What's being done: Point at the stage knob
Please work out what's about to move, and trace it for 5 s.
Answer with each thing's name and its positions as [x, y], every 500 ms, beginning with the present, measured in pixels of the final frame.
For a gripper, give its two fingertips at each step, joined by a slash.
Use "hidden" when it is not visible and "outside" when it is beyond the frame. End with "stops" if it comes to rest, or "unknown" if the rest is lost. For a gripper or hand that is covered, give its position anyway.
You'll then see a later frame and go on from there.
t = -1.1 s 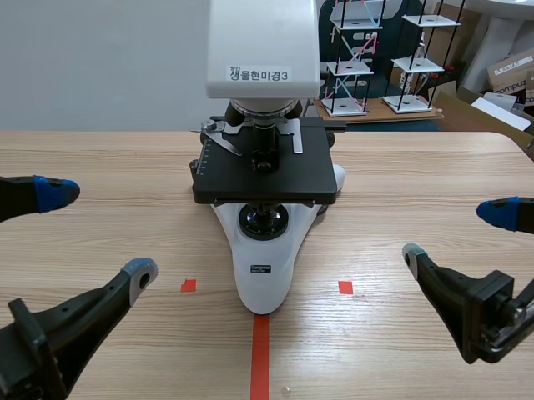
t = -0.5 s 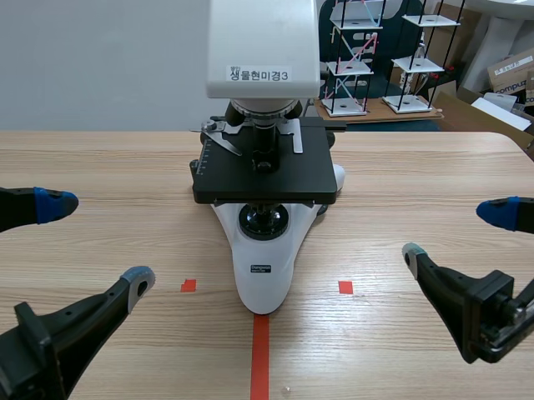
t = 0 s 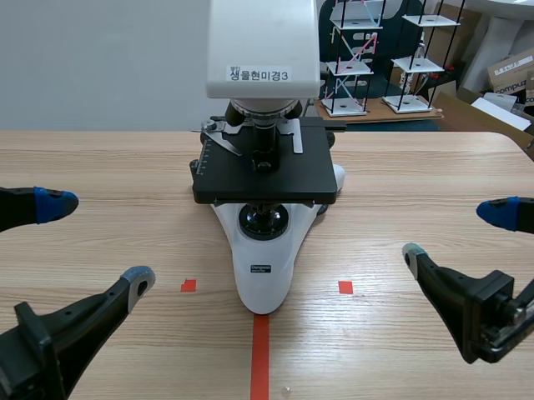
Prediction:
robot's right gripper: [419, 251]/[488, 212] [419, 251]/[488, 212] [419, 251]/[488, 212] [455, 228]/[455, 228] [428, 244]/[428, 244] [396, 205]/[396, 205] [376, 176]/[376, 176] [356, 182]/[356, 182] [355, 177]/[355, 177] stops

